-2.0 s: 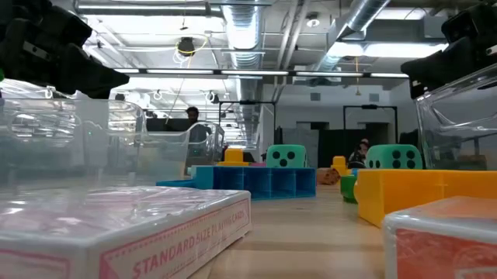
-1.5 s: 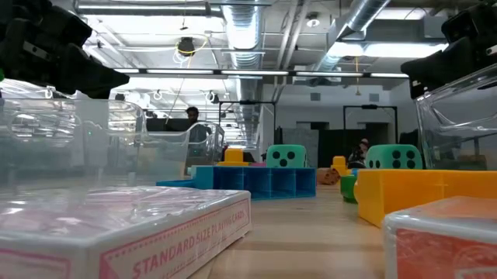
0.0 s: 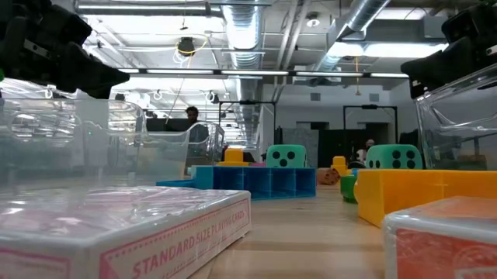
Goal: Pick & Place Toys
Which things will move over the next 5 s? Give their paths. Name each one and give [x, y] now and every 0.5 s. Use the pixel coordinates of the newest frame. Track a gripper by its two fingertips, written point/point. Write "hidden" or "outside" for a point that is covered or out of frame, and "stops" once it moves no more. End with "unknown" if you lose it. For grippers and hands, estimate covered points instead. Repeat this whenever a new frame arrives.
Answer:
robot's left gripper: [129, 76]/[129, 76] outside outside outside outside outside [141, 1]/outside [142, 3]/outside stops
robot's right gripper: [400, 71]/[400, 71] outside outside outside/[382, 20] [347, 19]/[359, 42] [351, 116]/[380, 114] [338, 142]/[370, 141] [343, 165]/[375, 158] [354, 179]/[384, 169] [353, 188]/[384, 182] [360, 189]/[381, 184]

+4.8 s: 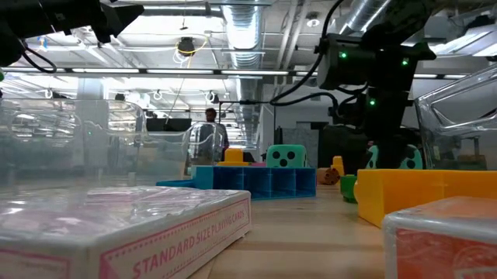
small blue block: hidden hidden [378, 128] [372, 89] [404, 75] hidden hidden hidden hidden hidden hidden
robot's left gripper: [144, 5]/outside [144, 6]/outside [145, 7]/outside [146, 8]/outside outside outside outside outside outside stops
robot's right gripper: [356, 189]/[382, 183] [361, 189]/[381, 184] [349, 128]/[367, 131] [349, 90]/[366, 95] [368, 83]/[384, 97] outside/[481, 36] outside outside outside outside outside

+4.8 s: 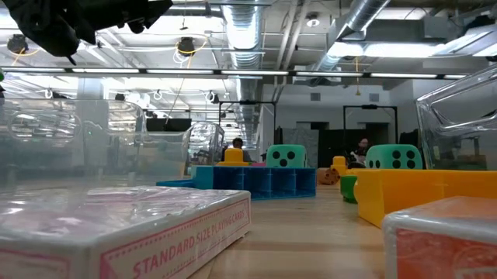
robot's left gripper: outside outside outside outside outside outside outside [266, 109]/[288, 87] [258, 145]/[289, 134] [247, 166]/[275, 158] [235, 185]/[257, 185]
robot's right gripper: outside outside [472, 13]/[472, 47] outside/[436, 9] outside/[414, 19] outside/[409, 19] outside outside outside stops

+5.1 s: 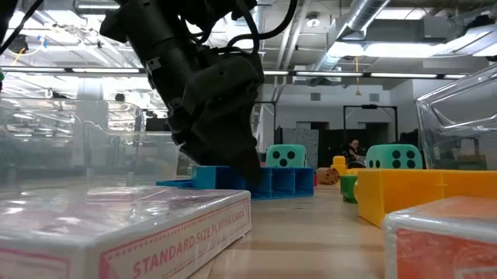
long blue block: [253, 183] [257, 180] [263, 148] [274, 72] [282, 10] [273, 2] hidden hidden hidden hidden hidden
robot's left gripper: [236, 185]/[258, 185] [241, 183]/[259, 182] [254, 167]/[269, 162] [279, 73]/[288, 37] [283, 36]/outside outside outside outside outside outside outside

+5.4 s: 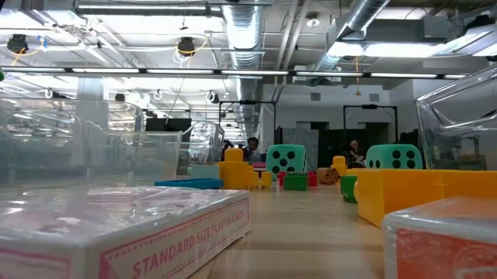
long blue block: hidden hidden [309, 6] [344, 5] [403, 4] [439, 3] hidden hidden hidden hidden hidden

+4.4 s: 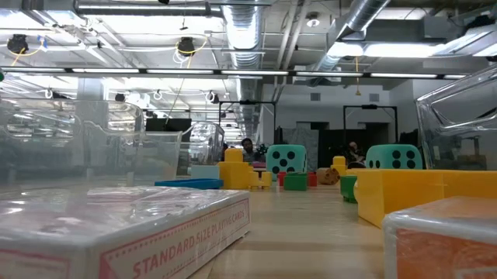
robot's right gripper: outside outside outside outside outside outside outside outside [440, 5]/[442, 17] outside outside

